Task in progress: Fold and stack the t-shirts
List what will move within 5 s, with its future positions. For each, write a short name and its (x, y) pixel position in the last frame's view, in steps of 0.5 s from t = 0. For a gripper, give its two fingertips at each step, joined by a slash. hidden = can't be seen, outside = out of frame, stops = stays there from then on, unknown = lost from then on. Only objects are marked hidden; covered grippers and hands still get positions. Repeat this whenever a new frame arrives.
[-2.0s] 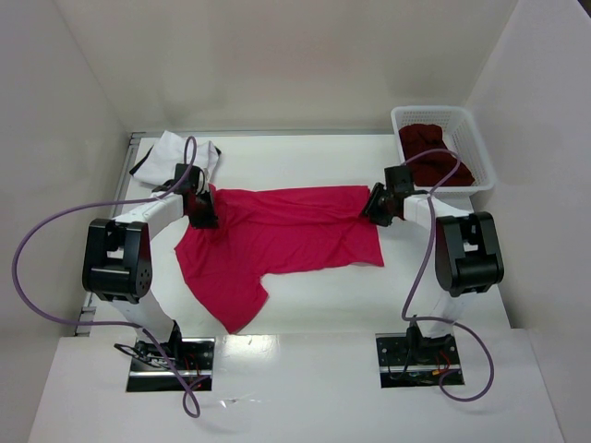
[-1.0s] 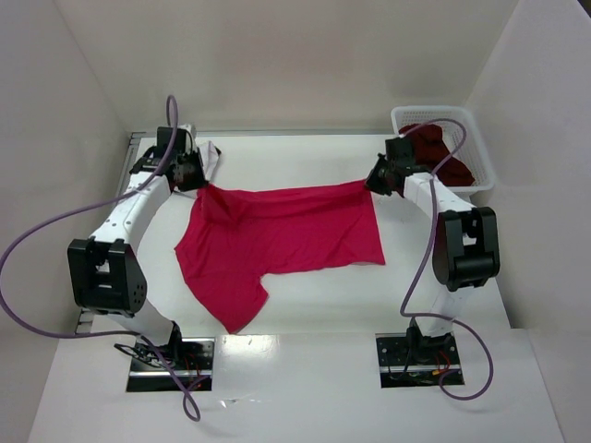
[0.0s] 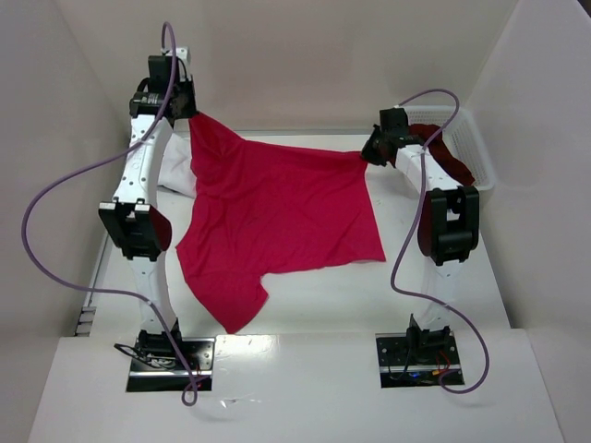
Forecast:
crimson t-shirt: (266, 215) (265, 212) (276, 206) (278, 211) (276, 224) (275, 227) (275, 228) (275, 228) (275, 228) (274, 228) (269, 226)
left gripper: (197, 112)/(193, 115) (204, 106)/(200, 110) (207, 112)/(203, 115) (227, 125)/(223, 128) (230, 167)/(226, 170) (232, 189)/(218, 191) (235, 203)/(208, 206) (238, 197)/(205, 201) (237, 179)/(213, 184) (227, 170)/(219, 174) (208, 163)/(204, 167)
right gripper: (360, 154)/(364, 159) (364, 154)/(368, 159) (379, 150)/(383, 155) (380, 150)/(383, 155) (378, 166)/(382, 170) (374, 173)/(385, 182) (369, 172)/(388, 184) (363, 167)/(390, 182) (359, 162)/(387, 178) (357, 162)/(387, 176) (357, 165)/(384, 180)

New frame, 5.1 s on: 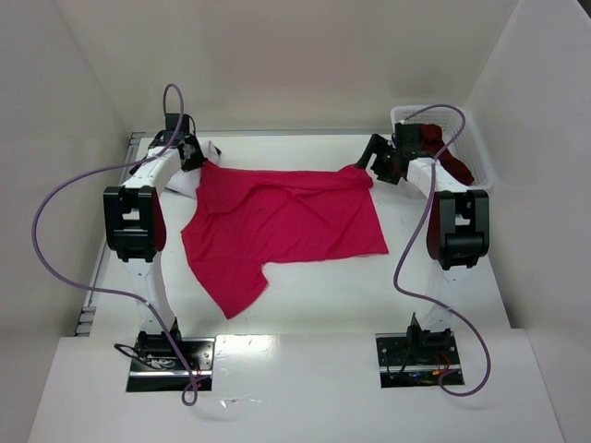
left gripper: (205, 162)/(200, 166) (206, 163)/(191, 174) (211, 195)/(181, 217) (208, 224)/(173, 260) (203, 245)/(172, 288) (206, 262)/(177, 299) (206, 265)/(180, 295) (204, 267)/(187, 283) (201, 266)/(188, 282) (201, 263)/(195, 272) (199, 251)/(195, 256)
right gripper: (356, 166)/(383, 181) (352, 177)/(375, 190) (356, 197)/(384, 214) (360, 214)/(389, 235) (361, 221)/(390, 245) (362, 223)/(391, 249) (363, 222)/(391, 249) (363, 222)/(391, 250) (366, 228)/(392, 257) (373, 238)/(390, 259) (381, 242)/(385, 250)

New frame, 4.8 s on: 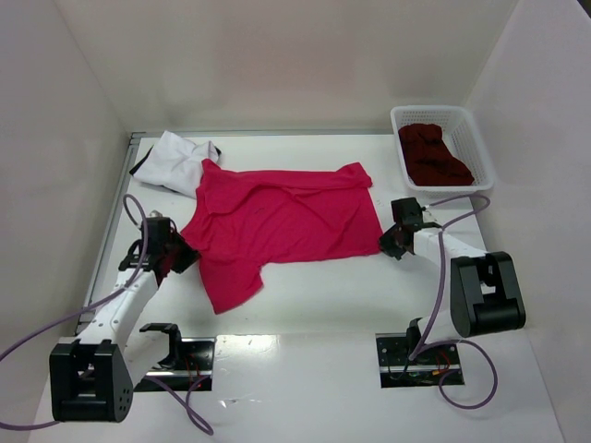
crimson t-shirt: (269, 224) (273, 224) (278, 222) (279, 214) (276, 209) stops
left gripper: (200, 254)/(197, 258) (196, 247)/(193, 251) (195, 234)/(192, 237) (197, 207)/(194, 210) (198, 192)/(196, 196) (198, 189)/(195, 192) (198, 188)/(193, 193) (195, 174)/(168, 198) (200, 174)/(159, 203) (206, 180)/(163, 206) (208, 182)/(165, 206)
right gripper: (379, 243)/(383, 251) (385, 242)/(389, 248) (387, 237)/(390, 242) (378, 213)/(381, 218) (374, 196)/(377, 201) (375, 191)/(378, 196) (369, 179)/(381, 195) (349, 173)/(373, 192) (332, 175)/(360, 183) (320, 182)/(346, 187) (307, 190)/(331, 204)

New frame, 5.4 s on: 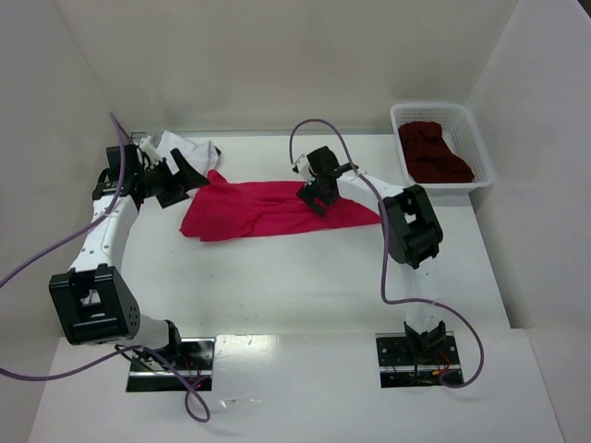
crimson t-shirt: (272, 208) (265, 216) (263, 241) (265, 245) (270, 249) (280, 252) (290, 250) (294, 247) (294, 245) (294, 245) (299, 232)
left gripper: (209, 183)/(166, 207) (210, 180)/(166, 204) (231, 206)/(188, 225) (236, 209)/(199, 232) (248, 204)/(213, 225) (270, 195)/(236, 211) (291, 186)/(257, 195) (287, 172)/(253, 183) (266, 158)/(231, 176) (264, 189)/(225, 205) (268, 207)/(226, 220)
right gripper: (297, 195)/(321, 215) (273, 215)/(300, 235) (260, 245)/(283, 270) (261, 248)/(279, 277) (259, 255)/(274, 285) (260, 262)/(271, 295) (276, 242)/(281, 276) (287, 203)/(288, 237) (291, 156)/(290, 189) (280, 161)/(280, 191) (286, 147)/(286, 176)

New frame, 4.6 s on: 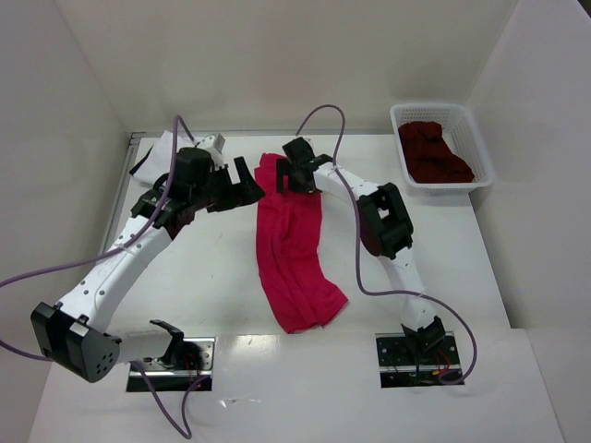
crimson t-shirt: (294, 245) (300, 229) (304, 220) stops
left gripper: (264, 194)/(224, 210) (268, 210)/(227, 222) (279, 234)/(238, 240) (302, 270)/(262, 273) (303, 280)/(265, 286) (299, 285)/(268, 290) (294, 289)/(271, 294) (288, 294)/(276, 297) (277, 292)/(273, 295) (277, 294)/(261, 299) (281, 268)/(249, 280)
right gripper: (278, 162)/(279, 192) (288, 144)/(287, 173) (300, 133)/(298, 164) (326, 133)/(318, 170) (341, 207)/(326, 242) (340, 222)/(326, 255) (340, 236)/(326, 266) (336, 264)/(327, 278) (331, 277)/(328, 282) (327, 287)/(338, 296) (304, 240)/(327, 249)

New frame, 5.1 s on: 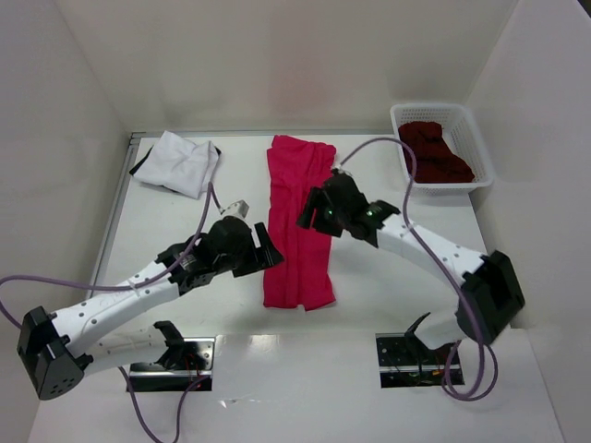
left gripper: (283, 260)/(246, 274) (290, 258)/(249, 271) (248, 227)/(208, 255) (246, 231)/(205, 257) (246, 233)/(205, 258) (246, 233)/(205, 258) (248, 235)/(206, 259) (250, 237)/(207, 259) (255, 244)/(212, 261) (260, 259)/(221, 271) (265, 267)/(236, 274)
right gripper: (297, 224)/(322, 233) (279, 172)/(299, 174) (267, 173)/(286, 173) (265, 177)/(285, 176) (269, 180)/(285, 179) (278, 177)/(285, 178) (291, 172)/(296, 173) (320, 163)/(329, 166) (317, 169)/(340, 175) (313, 138)/(336, 147) (316, 152)/(332, 156)

